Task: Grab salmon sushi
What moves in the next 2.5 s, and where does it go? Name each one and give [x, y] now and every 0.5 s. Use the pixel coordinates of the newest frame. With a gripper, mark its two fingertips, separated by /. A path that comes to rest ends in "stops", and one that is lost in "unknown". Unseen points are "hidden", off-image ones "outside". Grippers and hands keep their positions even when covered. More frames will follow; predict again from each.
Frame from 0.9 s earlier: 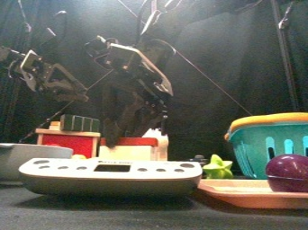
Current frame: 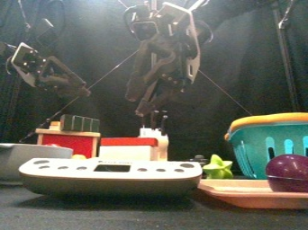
left gripper: [87, 96]/[90, 93] [94, 104]/[99, 102] [83, 116]/[100, 123] [100, 133]/[115, 139] [103, 143]/[116, 142] [106, 153]/[116, 144]
right gripper: [130, 100]/[139, 115] [166, 102]/[167, 118] [183, 108]/[182, 124] [181, 112]/[180, 128] [182, 116]/[181, 132] [183, 120]/[182, 136]

